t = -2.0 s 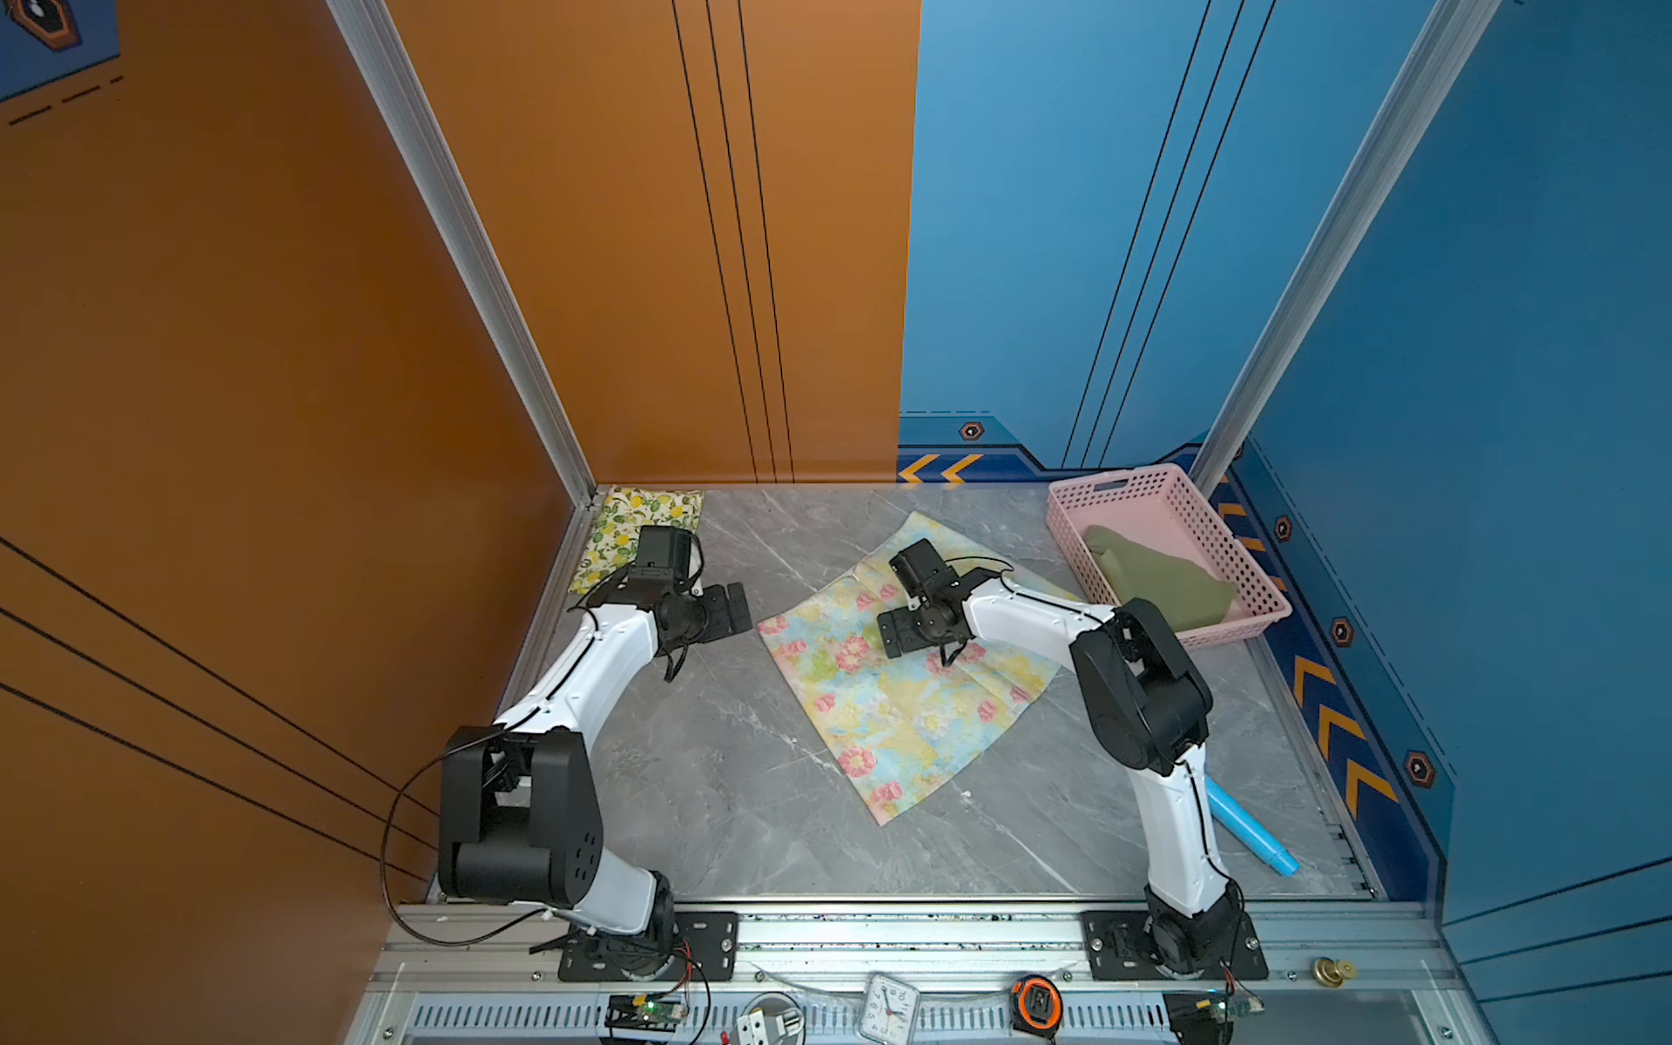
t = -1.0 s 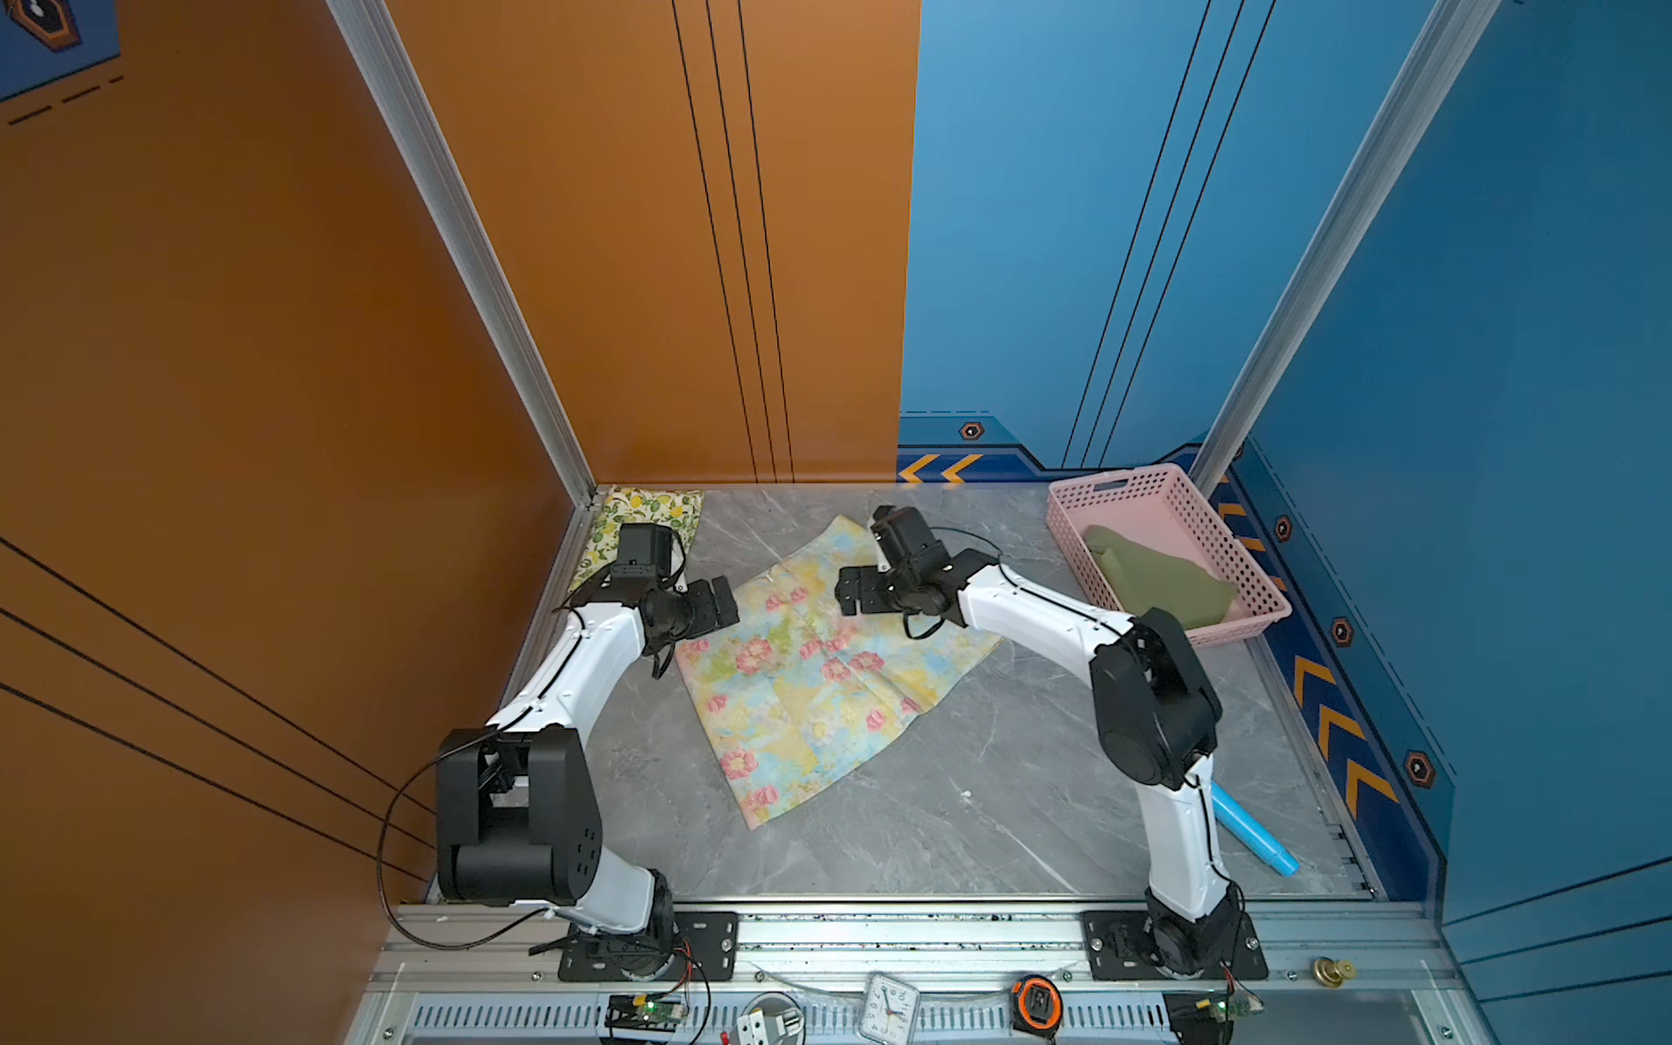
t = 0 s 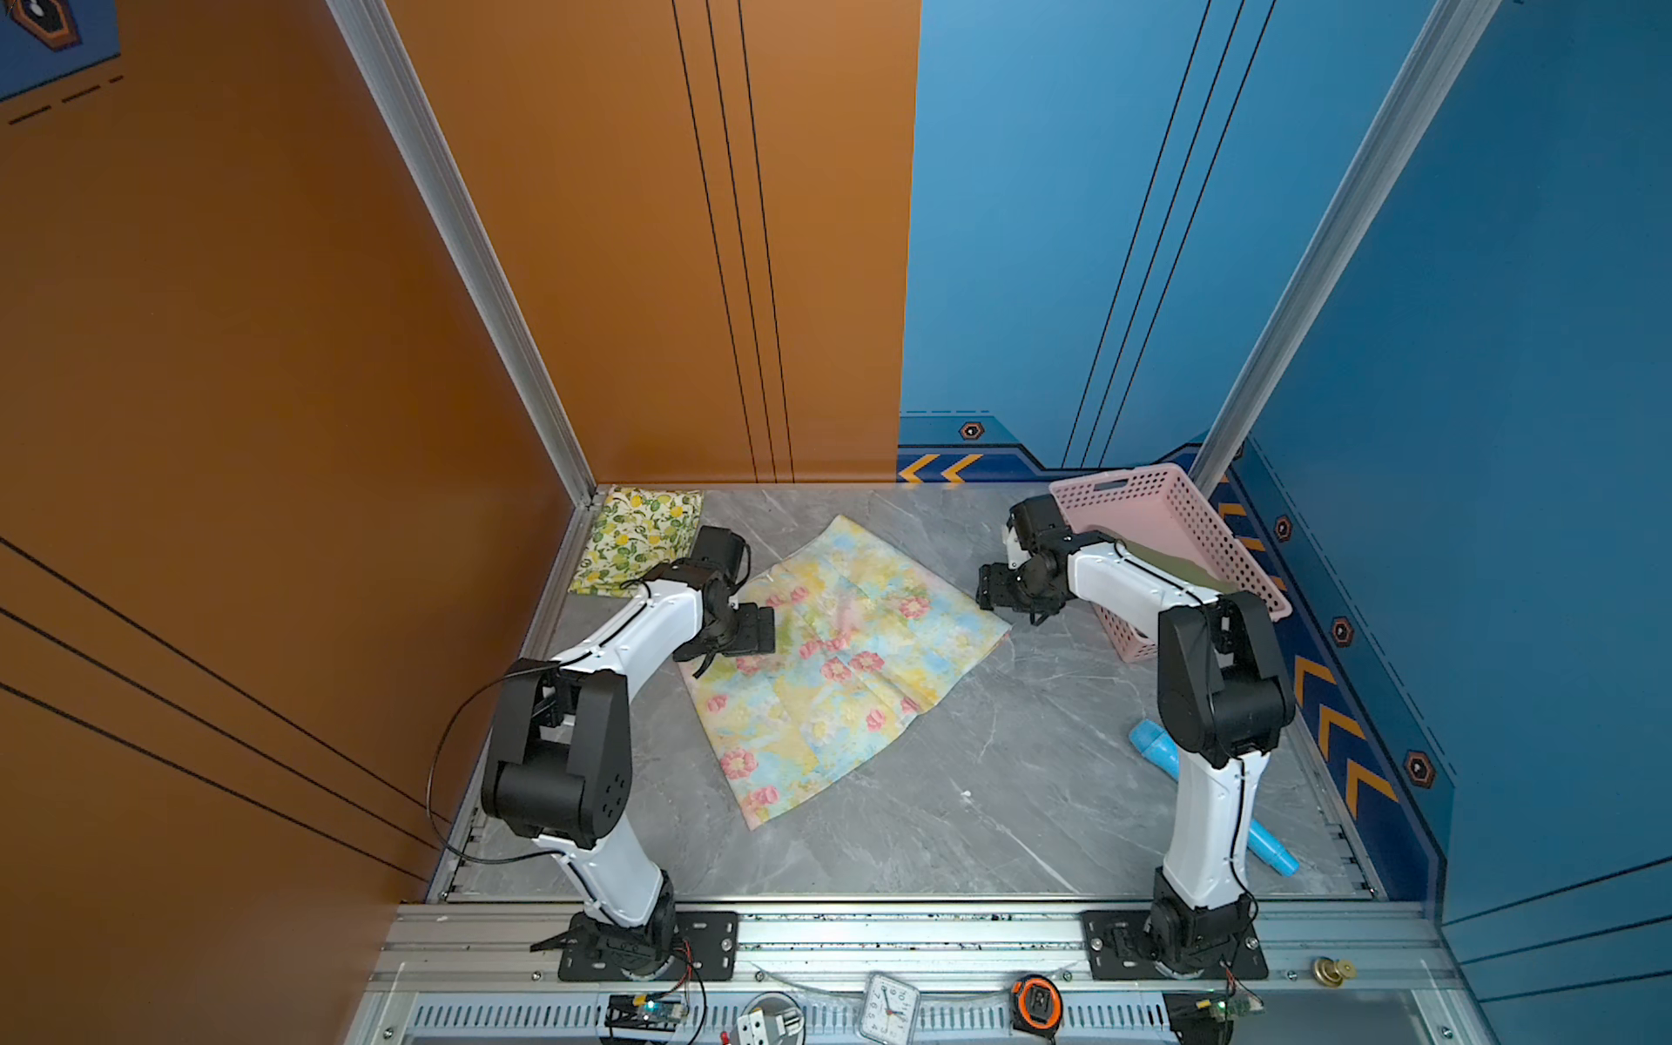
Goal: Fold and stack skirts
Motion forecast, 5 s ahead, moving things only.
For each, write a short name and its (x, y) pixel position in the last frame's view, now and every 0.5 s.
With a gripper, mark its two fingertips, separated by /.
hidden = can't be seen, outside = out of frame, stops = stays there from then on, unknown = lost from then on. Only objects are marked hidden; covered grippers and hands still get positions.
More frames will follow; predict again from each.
pastel floral skirt: (828, 666) (828, 666) (831, 664) (857, 652) (836, 666) (817, 679) (813, 679) (812, 679) (825, 675) (855, 654) (870, 637)
robot's left gripper: (704, 650)/(765, 643) (681, 657)/(740, 644) (693, 664)/(751, 651) (742, 624)/(798, 617) (697, 637)/(752, 616) (726, 664)/(744, 656) (718, 668)/(738, 658) (725, 698)/(748, 685) (767, 738)/(790, 725) (898, 695)/(931, 682) (828, 706)/(871, 689)
robot's right gripper: (978, 600)/(1020, 603) (984, 621)/(999, 624) (994, 610)/(995, 610) (995, 571)/(996, 571) (886, 597)/(887, 597) (778, 684)/(779, 683) (796, 672)/(840, 652) (878, 634)/(920, 628) (917, 614)/(960, 614) (966, 587)/(1009, 592) (963, 618)/(1006, 623)

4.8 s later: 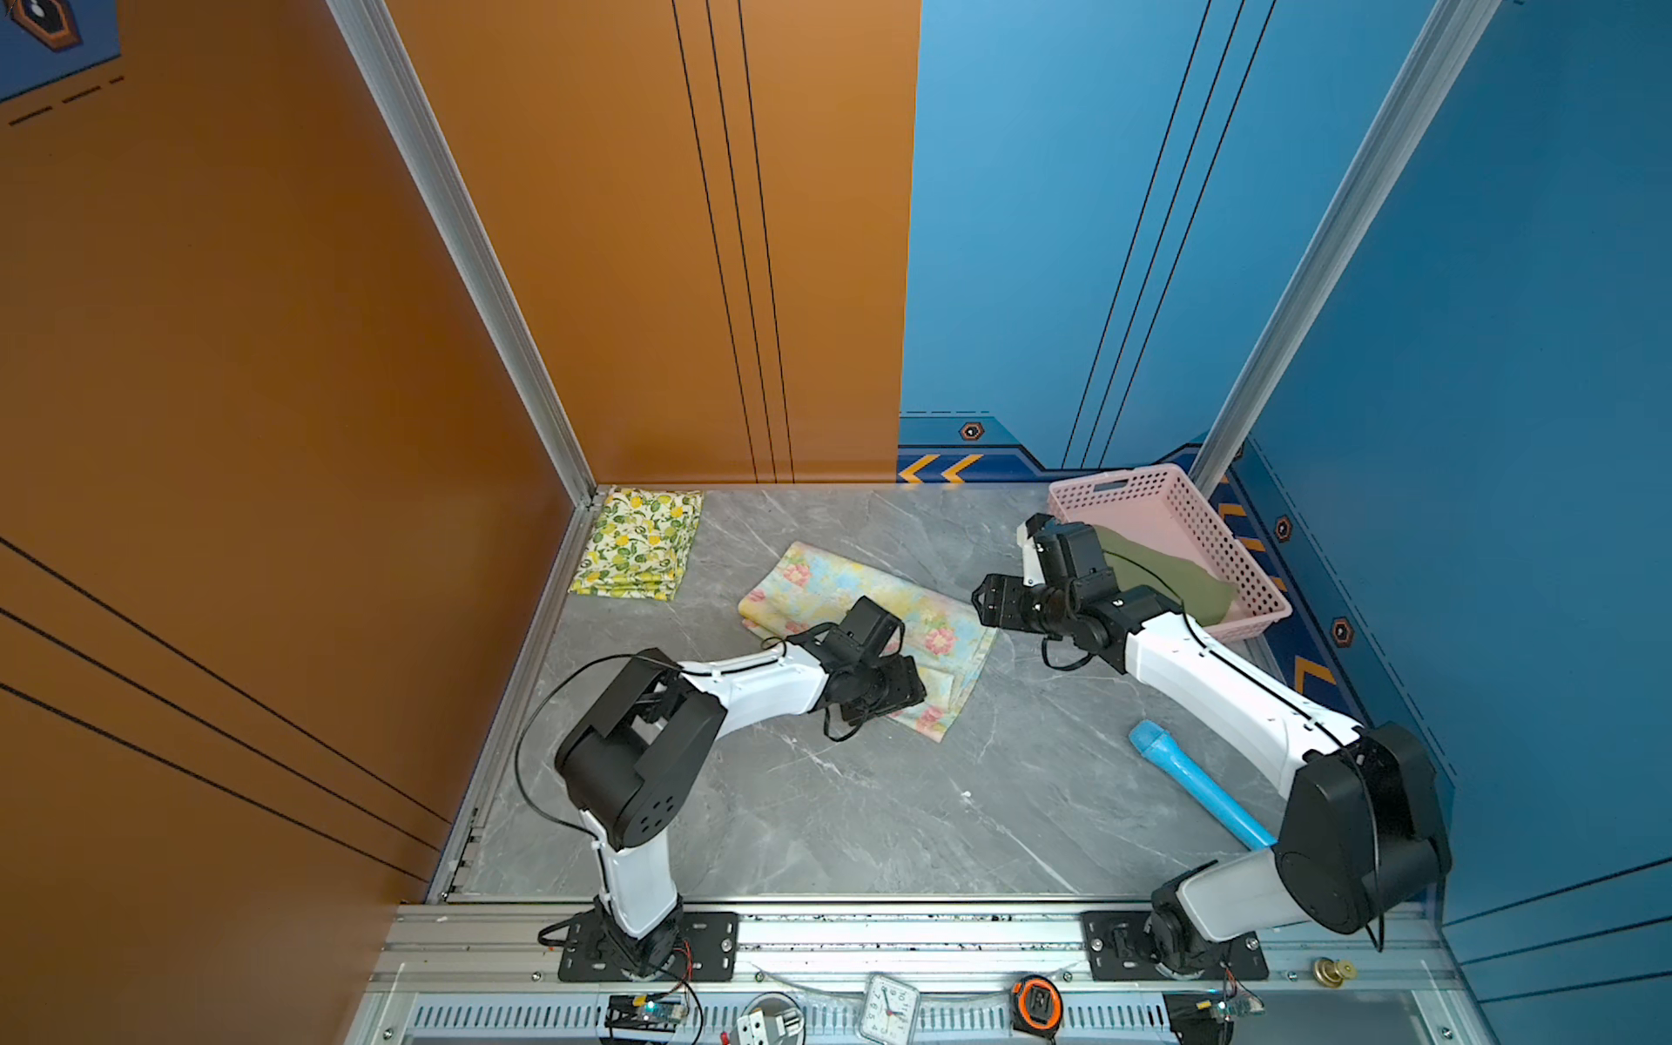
robot's left gripper: (884, 706)/(924, 692) (767, 692)/(811, 671) (743, 713)/(789, 692) (741, 717)/(787, 696) (742, 718)/(789, 697) (745, 714)/(792, 694) (745, 696)/(793, 679) (733, 625)/(785, 615) (718, 624)/(775, 618) (708, 623)/(764, 612) (701, 626)/(756, 613)
robot's right gripper: (974, 598)/(1018, 604) (953, 646)/(990, 651) (956, 646)/(982, 651) (969, 627)/(995, 635) (966, 620)/(991, 634) (971, 588)/(986, 607) (978, 572)/(1004, 594) (954, 614)/(988, 621) (904, 657)/(938, 648) (901, 682)/(927, 671) (925, 675)/(935, 670)

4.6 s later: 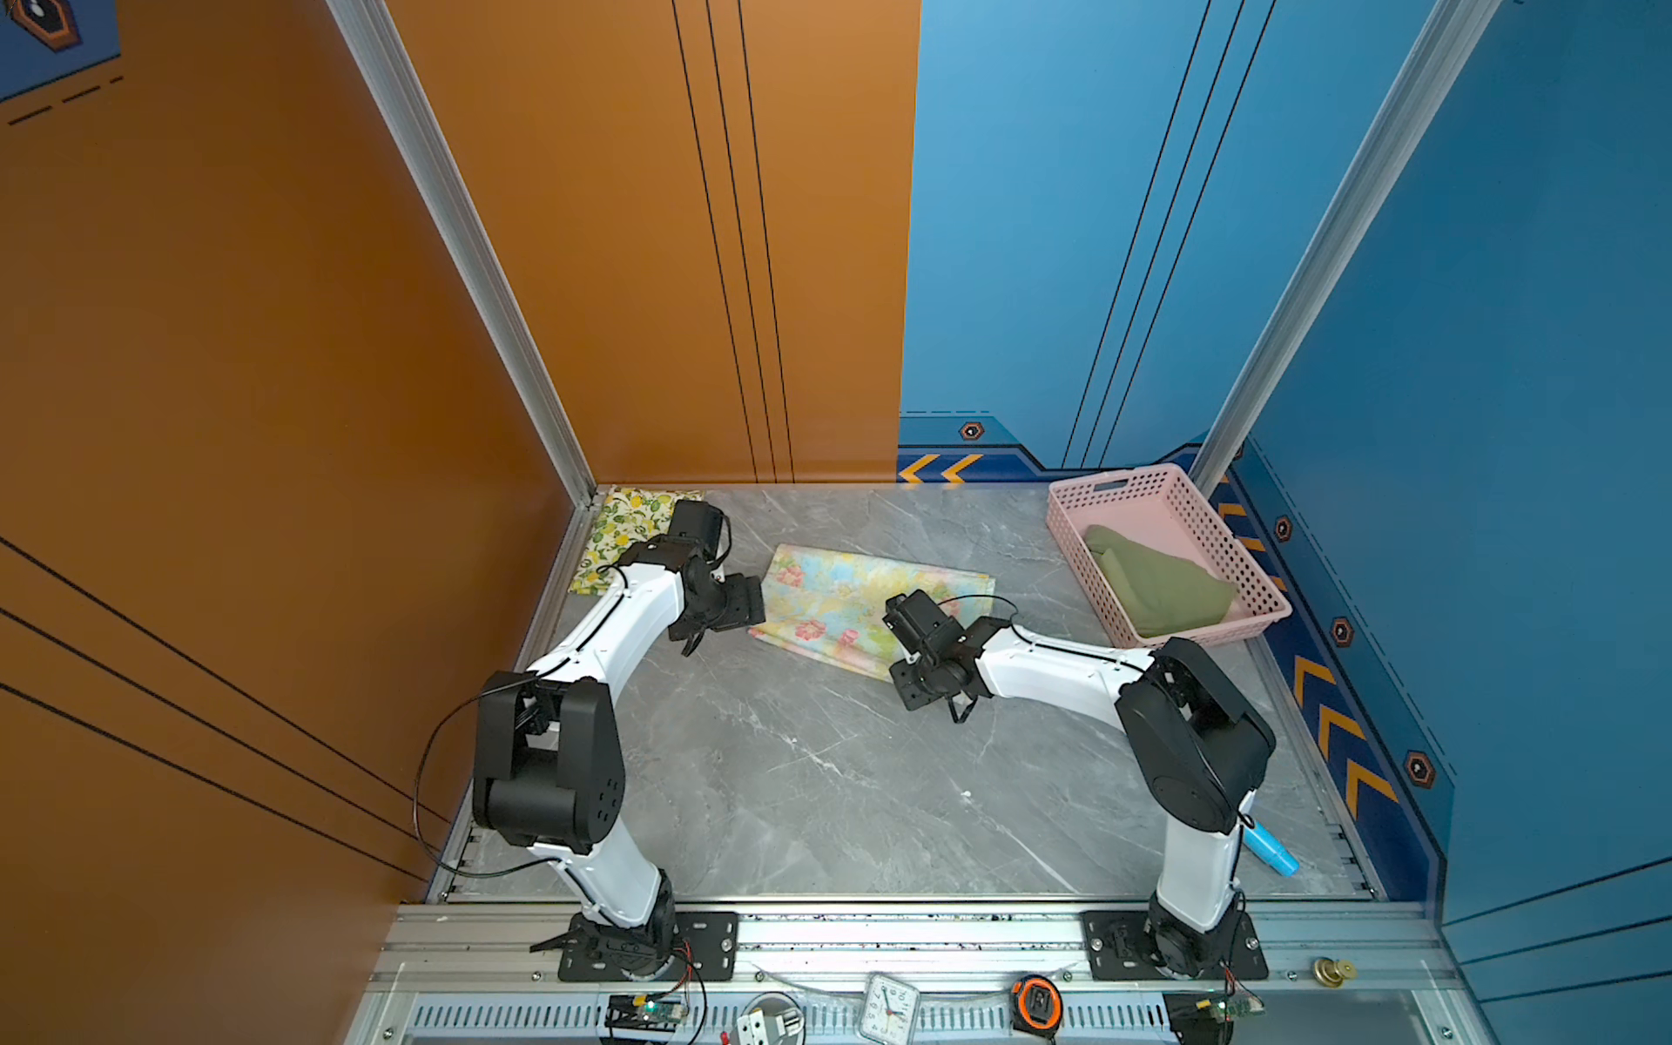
pastel floral skirt: (875, 619) (875, 617) (878, 618) (882, 619) (887, 619) (889, 618) (900, 620) (905, 623) (909, 624) (891, 627) (852, 631)
robot's left gripper: (704, 625)/(759, 613) (701, 626)/(756, 613) (702, 626)/(756, 612) (719, 639)/(773, 628) (724, 640)/(777, 629) (722, 640)/(775, 629) (737, 648)/(788, 637) (777, 628)/(819, 619) (796, 631)/(827, 625) (798, 632)/(800, 631) (752, 600)/(754, 600)
robot's right gripper: (904, 685)/(926, 675) (939, 674)/(946, 672) (955, 673)/(981, 664) (986, 647)/(1025, 652) (981, 649)/(1008, 659) (980, 642)/(981, 643) (1010, 642)/(1011, 643) (1008, 648)/(1009, 648) (1004, 642)/(1005, 642) (986, 646)/(987, 647) (949, 647)/(977, 656)

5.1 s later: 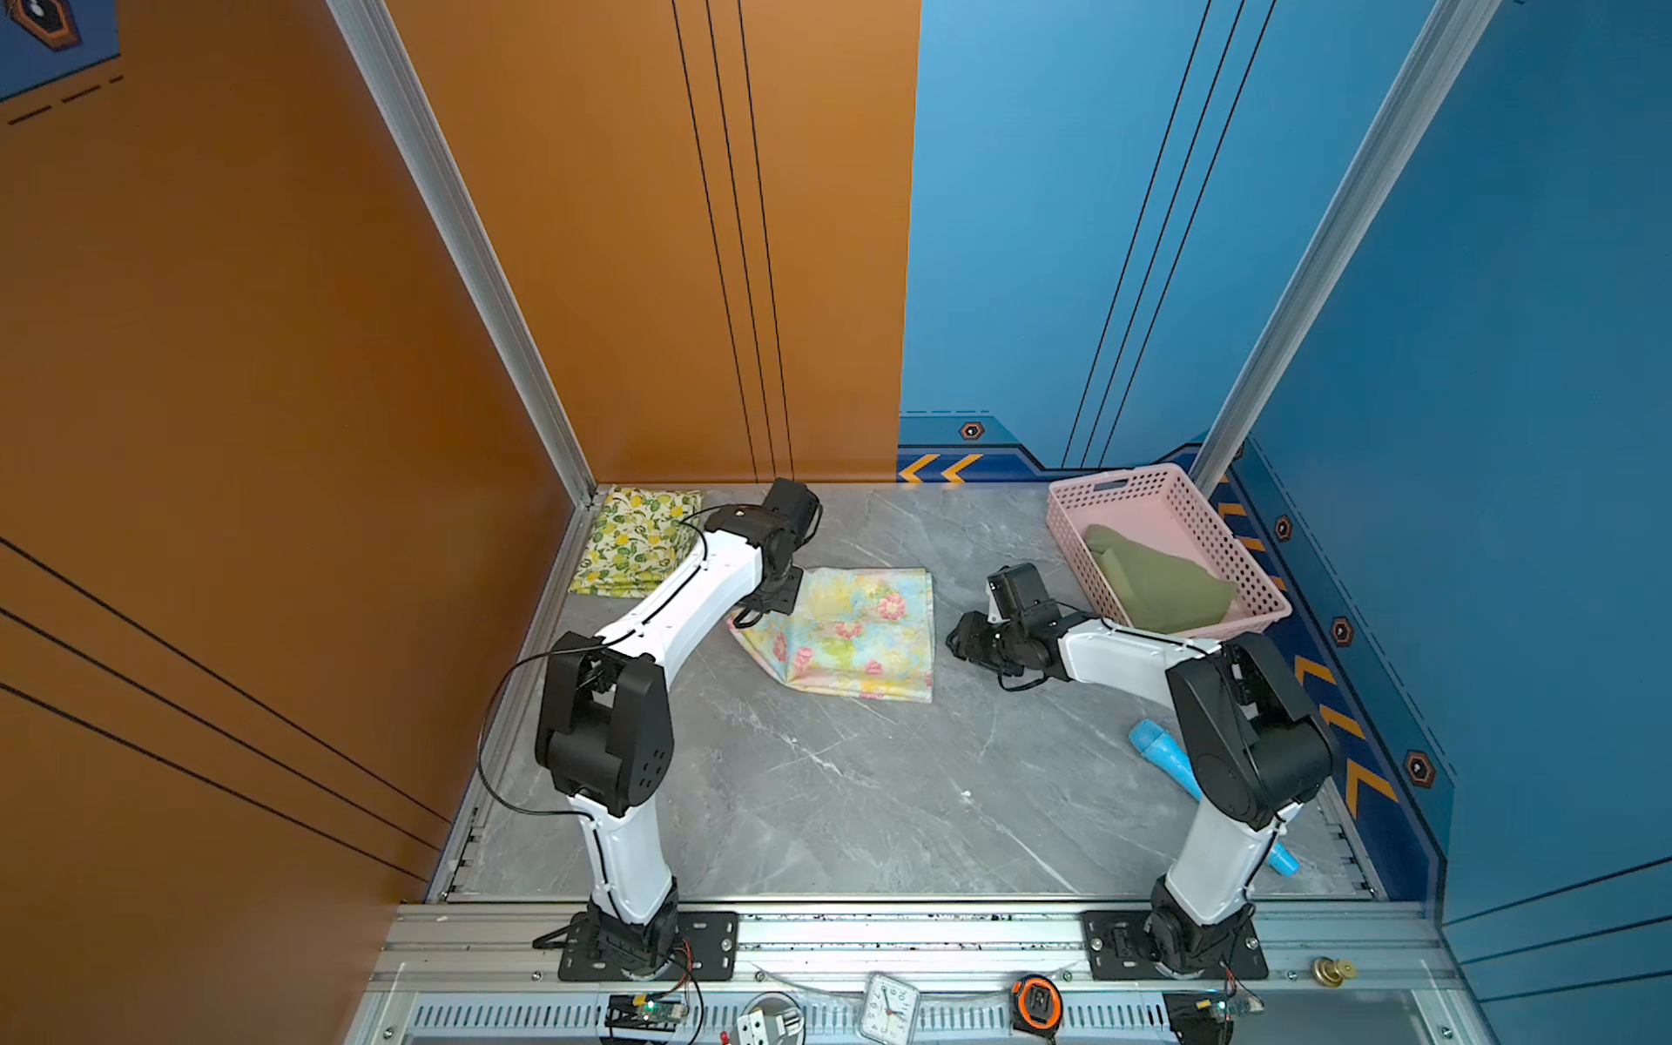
pastel floral skirt: (844, 632) (857, 630) (860, 630) (857, 630) (857, 630) (857, 630) (862, 628) (865, 632) (867, 639) (866, 650) (862, 669)
robot's left gripper: (756, 598)/(758, 599) (831, 599)/(832, 600) (875, 600)/(894, 618) (873, 590)/(921, 612) (744, 656)/(790, 642) (770, 659)/(803, 642) (801, 658)/(803, 657) (804, 666)/(805, 665) (805, 679)/(807, 678) (811, 681)/(812, 680) (784, 722)/(817, 709)
robot's right gripper: (948, 643)/(973, 653) (920, 642)/(921, 643) (911, 636)/(919, 644) (921, 626)/(941, 641) (869, 628)/(909, 618) (834, 623)/(868, 598) (832, 622)/(864, 597) (818, 649)/(843, 617) (839, 621)/(843, 616) (881, 587)/(892, 586) (892, 592)/(928, 593)

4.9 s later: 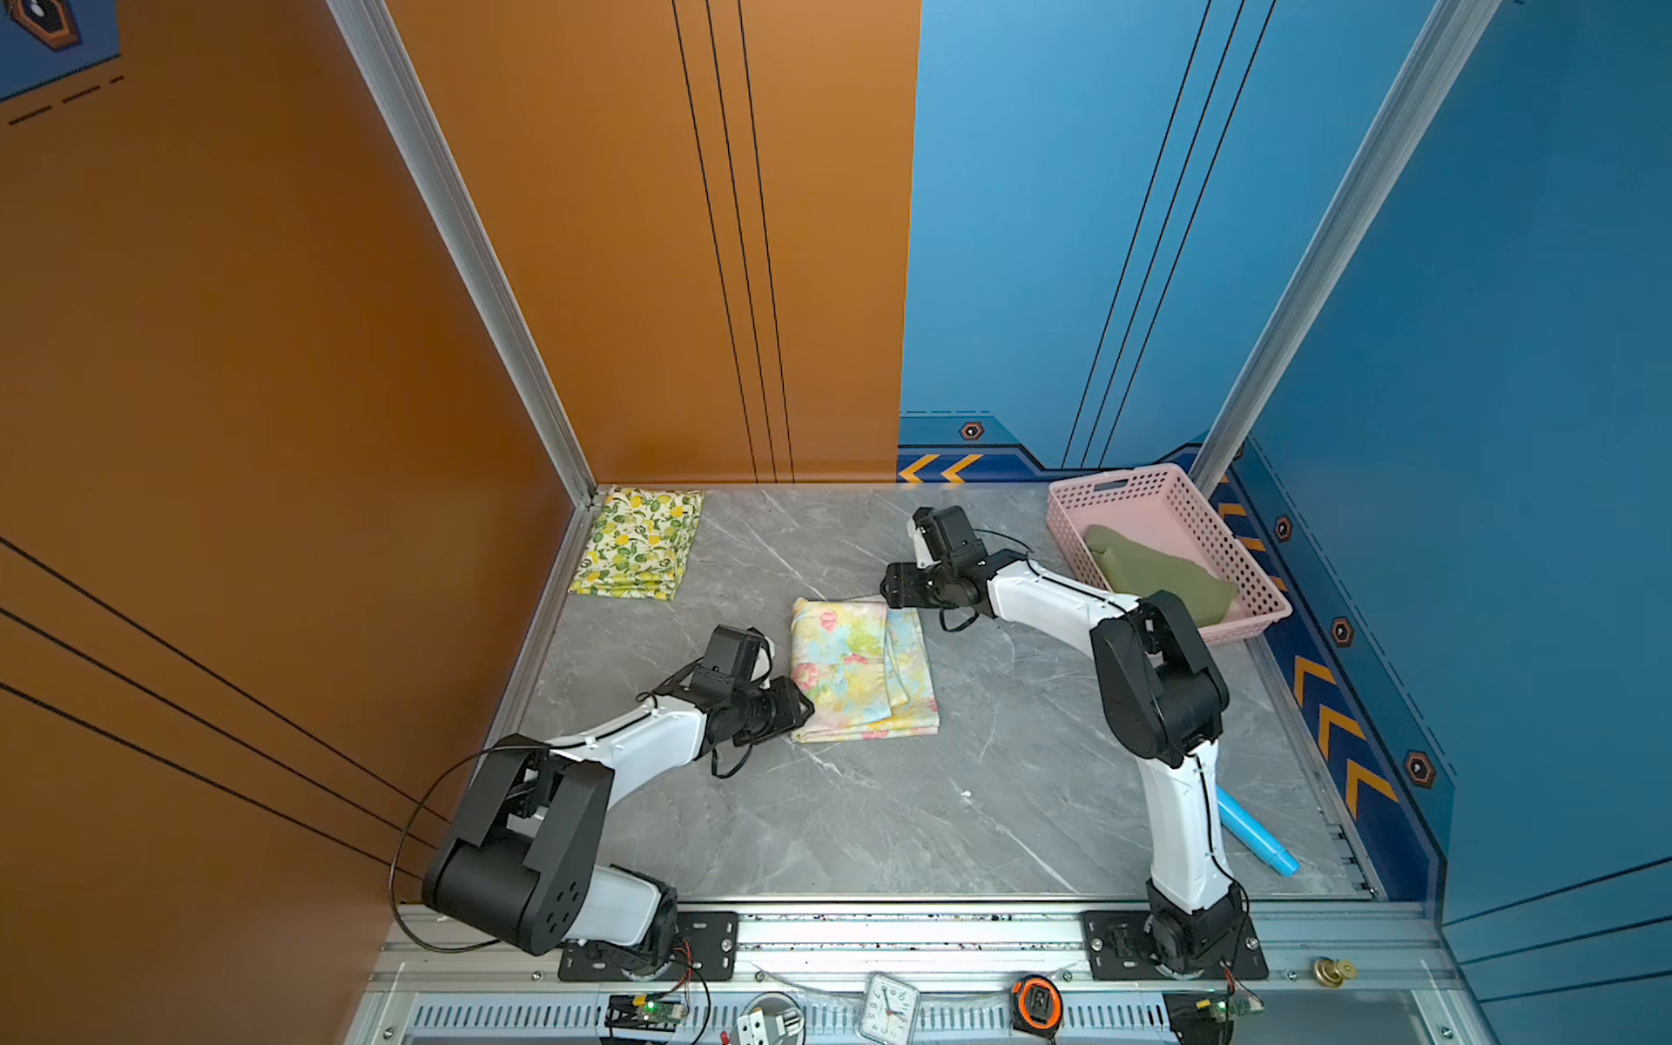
robot's left gripper: (793, 719)/(814, 710) (791, 668)/(836, 664) (858, 670)/(902, 681) (860, 671)/(893, 680) (873, 668)/(884, 670) (876, 669)/(877, 669) (880, 655)/(881, 655) (893, 653)/(894, 653) (903, 658)/(904, 658) (906, 674)/(907, 674) (908, 672)/(909, 672)
robot's right gripper: (883, 588)/(920, 588) (941, 621)/(971, 633) (947, 651)/(967, 665) (937, 662)/(956, 675) (935, 663)/(953, 677) (926, 672)/(942, 682) (923, 677)/(924, 678) (916, 679)/(916, 680) (911, 678)/(912, 678) stops

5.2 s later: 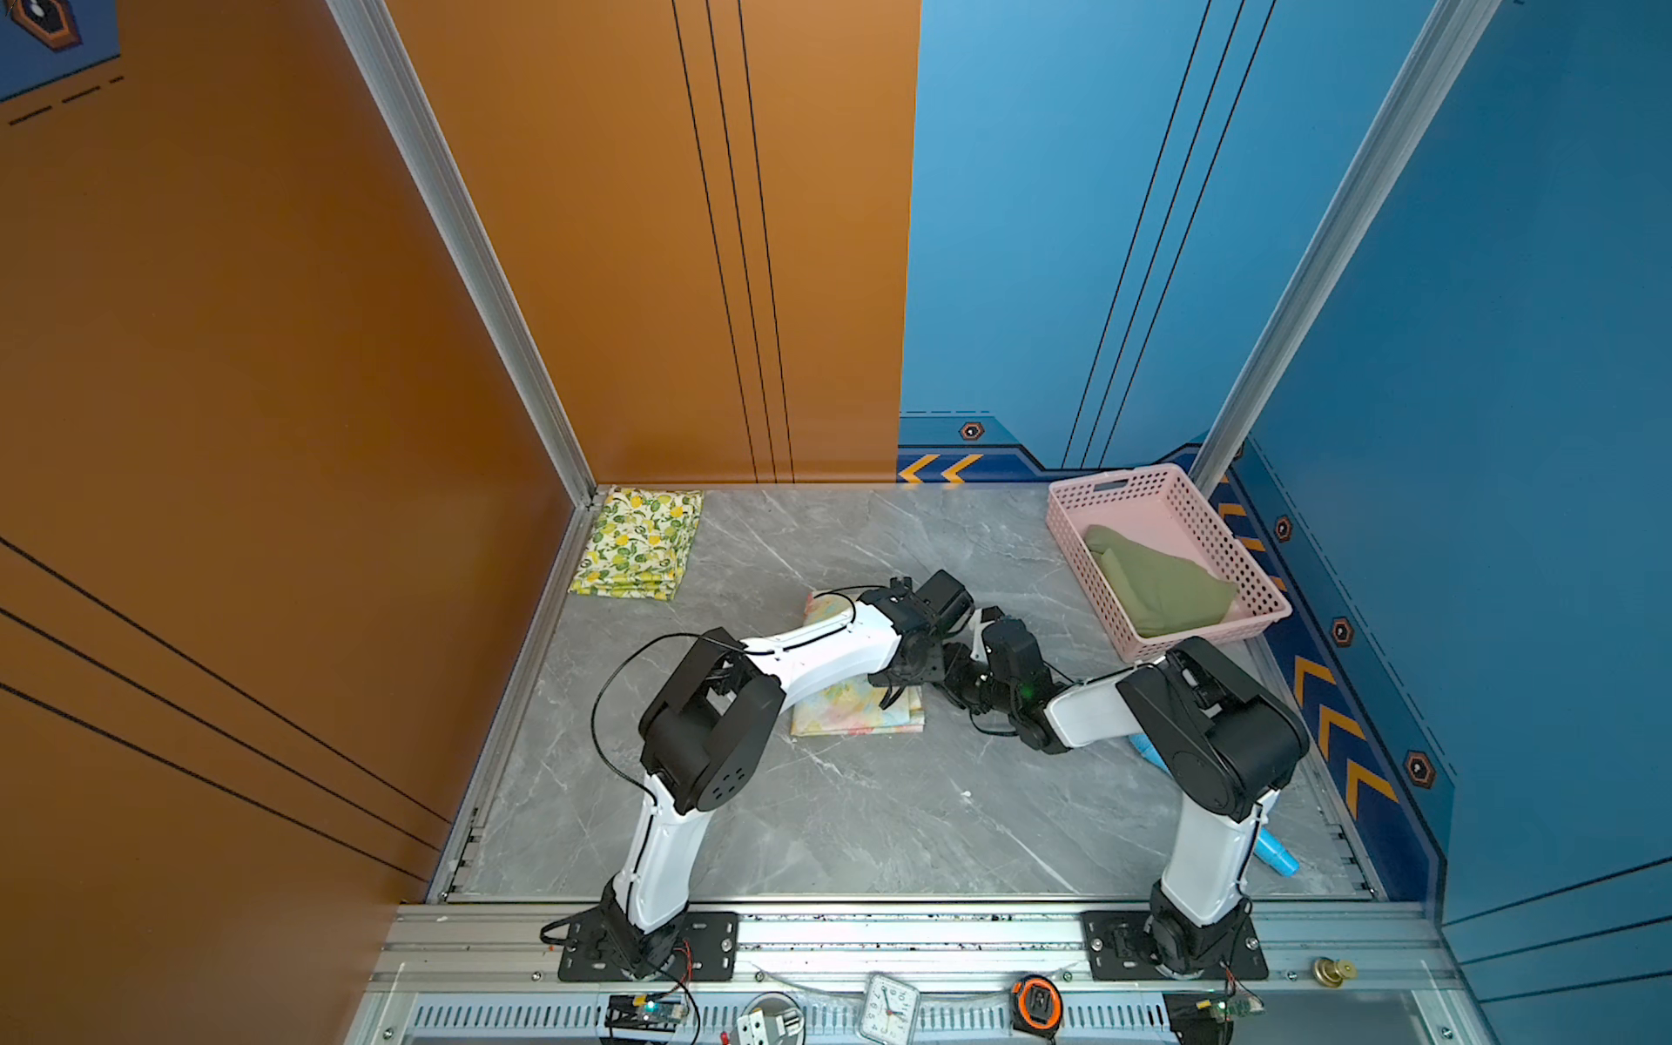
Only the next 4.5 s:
robot's left gripper: (908, 669)/(909, 669) (907, 669)/(920, 668) (880, 635)/(917, 630) (814, 657)/(840, 652) (832, 678)/(838, 678) (854, 678)/(858, 678) (851, 661)/(865, 660) (853, 628)/(867, 624) (840, 617)/(854, 611) (819, 618)/(836, 611)

